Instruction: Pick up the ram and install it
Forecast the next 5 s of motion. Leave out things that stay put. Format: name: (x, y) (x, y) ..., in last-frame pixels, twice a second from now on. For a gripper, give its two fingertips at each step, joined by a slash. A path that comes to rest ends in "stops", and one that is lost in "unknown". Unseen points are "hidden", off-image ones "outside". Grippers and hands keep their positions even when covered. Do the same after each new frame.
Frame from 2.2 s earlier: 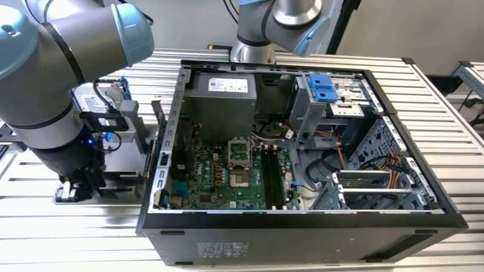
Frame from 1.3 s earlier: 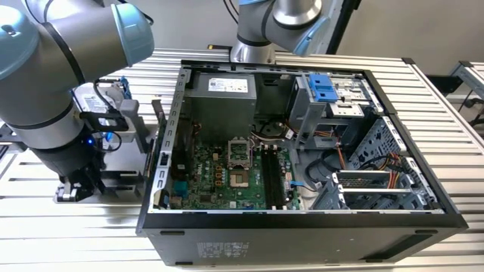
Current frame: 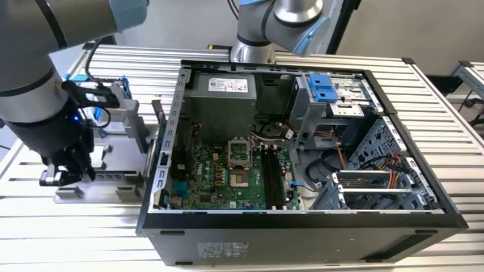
RAM stick: (86, 177) (80, 170) (73, 163) (67, 153) (62, 145) (62, 139) (67, 135) (73, 131) (78, 128) (83, 124) (100, 124)
gripper: (87, 178)/(87, 178) (82, 171)/(82, 171) (77, 163)/(77, 163) (71, 155)/(71, 155) (64, 146)/(64, 146) (58, 136)/(58, 136) (50, 125)/(50, 125) (50, 123)/(50, 123) (68, 123)/(68, 123) (85, 123)/(85, 123) (103, 123)/(103, 123)

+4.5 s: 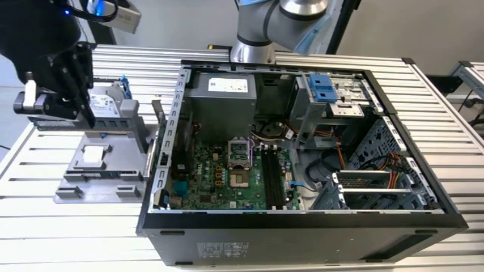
RAM stick: (83, 124) (100, 124) (118, 125) (134, 125) (150, 125) (164, 124) (176, 123) (184, 120) (192, 117) (198, 111) (206, 108)
gripper: (85, 123)/(85, 123) (103, 123)/(103, 123) (120, 124)/(120, 124) (137, 124)/(137, 124) (153, 124)/(153, 124) (169, 124)/(169, 124) (179, 123)/(179, 123) (189, 122)/(189, 122) (195, 117)/(195, 117) (200, 111)/(200, 111) (208, 108)/(208, 108)

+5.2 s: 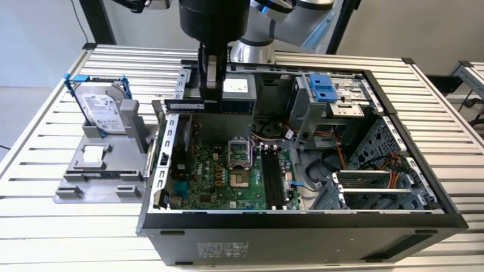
RAM stick: (209, 107) (220, 105) (232, 104) (245, 105) (259, 105) (267, 105) (270, 105) (279, 106) (291, 106) (294, 106) (295, 106)
gripper: (211, 107)/(211, 107) (220, 105)/(220, 105) (234, 105)/(234, 105) (249, 105)/(249, 105) (263, 105)/(263, 105) (270, 106)/(270, 106) (270, 106)/(270, 106) (274, 106)/(274, 106) (293, 106)/(293, 106) stops

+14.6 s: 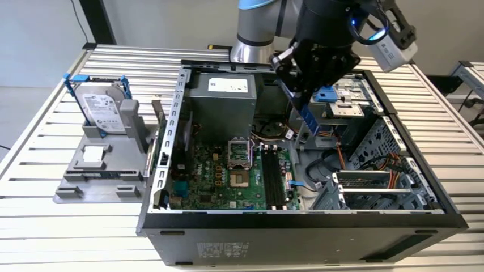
RAM stick: (299, 102) (299, 102) (299, 102) (299, 102) (299, 102) (299, 104) (299, 109) (301, 112) (303, 115) (302, 120) (301, 125)
gripper: (299, 105)/(299, 105) (299, 105)/(299, 105) (300, 105)/(300, 105) (300, 105)/(300, 105) (300, 105)/(300, 105) (301, 107)/(301, 107) (301, 111)/(301, 111) (300, 115)/(300, 115) (304, 118)/(304, 118) (303, 123)/(303, 123) (302, 127)/(302, 127)

